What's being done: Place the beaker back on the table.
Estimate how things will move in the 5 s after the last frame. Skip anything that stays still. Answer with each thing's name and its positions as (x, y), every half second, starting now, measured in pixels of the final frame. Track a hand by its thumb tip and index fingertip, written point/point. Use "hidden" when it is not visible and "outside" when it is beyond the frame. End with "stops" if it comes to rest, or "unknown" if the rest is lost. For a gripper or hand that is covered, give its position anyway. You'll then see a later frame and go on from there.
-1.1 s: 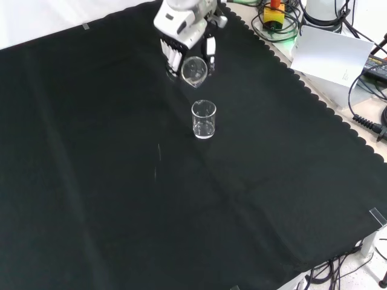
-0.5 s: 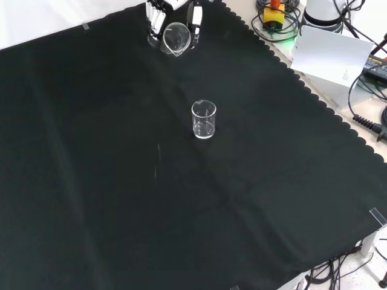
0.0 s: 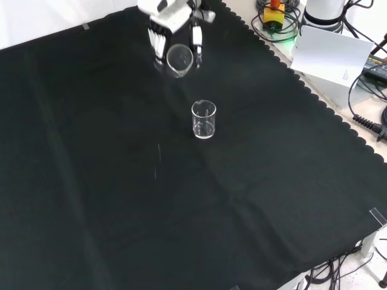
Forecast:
clear glass beaker: (180, 60) (180, 80) (168, 87) (157, 95) (150, 104) (150, 112) (152, 114) (153, 115) (151, 114) (147, 114) (143, 115)
robot hand: (198, 67)/(160, 69) (198, 83)/(161, 86) (186, 91)/(150, 92) (175, 99)/(138, 98) (168, 108)/(133, 108) (168, 115)/(134, 116) (170, 117)/(136, 119) (171, 118)/(137, 120) (168, 115)/(134, 117) (164, 112)/(126, 115) (159, 104)/(120, 105)

